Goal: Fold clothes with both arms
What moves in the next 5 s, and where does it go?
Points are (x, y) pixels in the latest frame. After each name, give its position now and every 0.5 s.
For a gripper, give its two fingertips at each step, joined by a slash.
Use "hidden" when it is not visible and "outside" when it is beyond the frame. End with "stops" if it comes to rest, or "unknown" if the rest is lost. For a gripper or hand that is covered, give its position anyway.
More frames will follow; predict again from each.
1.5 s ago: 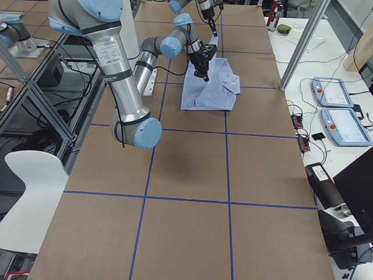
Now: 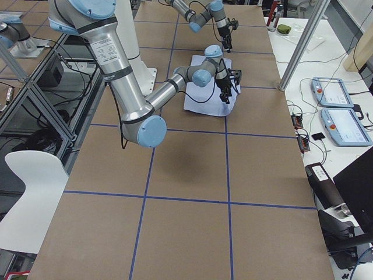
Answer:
light blue shirt: (212, 85) (212, 85) (212, 85) (212, 85) (212, 85) (212, 85) (212, 85) (214, 83) (222, 80) (226, 78) (227, 78)
robot's left gripper: (231, 49)/(229, 53) (230, 37)/(225, 42) (214, 42)/(209, 46) (203, 50)/(199, 54) (198, 54)/(193, 58) (196, 58)/(192, 61) (195, 60)/(194, 61) (205, 54)/(205, 54) (230, 52)/(230, 52) (249, 58)/(249, 58) (254, 53)/(253, 56)
robot's right gripper: (230, 97)/(228, 104) (230, 84)/(227, 96) (229, 83)/(227, 96) stops

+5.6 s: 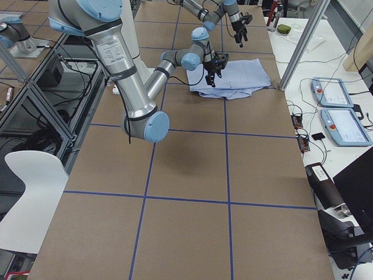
robot's left gripper: (246, 41)/(242, 47) (244, 41)/(240, 47) (244, 41)/(239, 47) (243, 41)/(239, 47) (243, 41)/(239, 47) (243, 41)/(239, 47) (243, 41)/(238, 47) (242, 41)/(238, 47) (224, 44)/(222, 46) (202, 54)/(204, 54) (192, 63)/(196, 63)
robot's right gripper: (219, 75)/(214, 87) (211, 73)/(204, 83) (211, 74)/(202, 82) (207, 85)/(198, 92) (207, 90)/(199, 97) (208, 90)/(200, 96) (206, 91)/(203, 94) (206, 86)/(206, 86) (207, 79)/(207, 79) stops

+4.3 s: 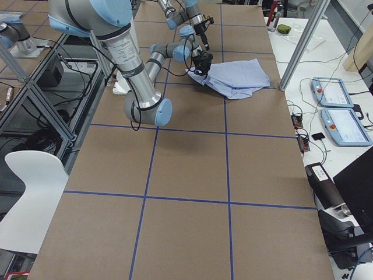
light blue shirt: (232, 78) (232, 78) (232, 78) (232, 78) (231, 78) (225, 79) (219, 80) (214, 81) (210, 82) (206, 83) (204, 84)
robot's left gripper: (208, 50)/(208, 51) (195, 60)/(199, 60) (188, 66)/(191, 67) (187, 68)/(190, 69) (188, 71)/(190, 71) (189, 72)/(191, 72) (190, 69)/(190, 69) (184, 54)/(184, 54) (179, 44)/(179, 44) (192, 53)/(192, 53) (208, 58)/(208, 58)
robot's right gripper: (208, 78)/(207, 78) (208, 78)/(208, 79) (208, 79)/(208, 79) (209, 79)/(208, 79) (209, 78)/(208, 79) (209, 78)/(208, 79) (206, 82)/(206, 82) (185, 75)/(185, 75) (176, 67)/(176, 67) (191, 73)/(191, 73) (205, 77)/(205, 77)

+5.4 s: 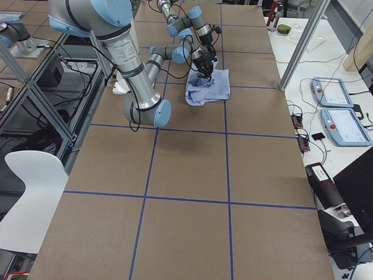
robot's left gripper: (216, 61)/(216, 61) (221, 65)/(222, 65) (224, 64)/(225, 67) (228, 51)/(226, 57) (229, 45)/(225, 51) (229, 43)/(225, 49) (228, 42)/(225, 47) (227, 40)/(224, 45) (224, 38)/(220, 43) (220, 29)/(215, 35) (222, 22)/(216, 29)
robot's right gripper: (212, 81)/(212, 81) (216, 86)/(216, 86) (220, 85)/(217, 89) (224, 75)/(217, 84) (208, 69)/(203, 78) (209, 74)/(206, 83) (225, 78)/(221, 86) (243, 78)/(239, 88) (241, 77)/(238, 87) (230, 97)/(230, 107) (212, 140)/(216, 153)

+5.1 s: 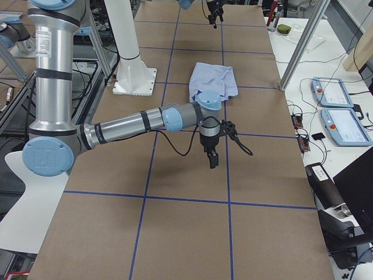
robot's left gripper: (222, 22)/(216, 28) (220, 16)/(215, 21) outside/(219, 0) outside outside outside stops
robot's right gripper: (207, 152)/(213, 167) (190, 177)/(194, 197) (191, 176)/(191, 196) (191, 176)/(192, 197) (191, 177)/(191, 198) (191, 178)/(191, 198) stops

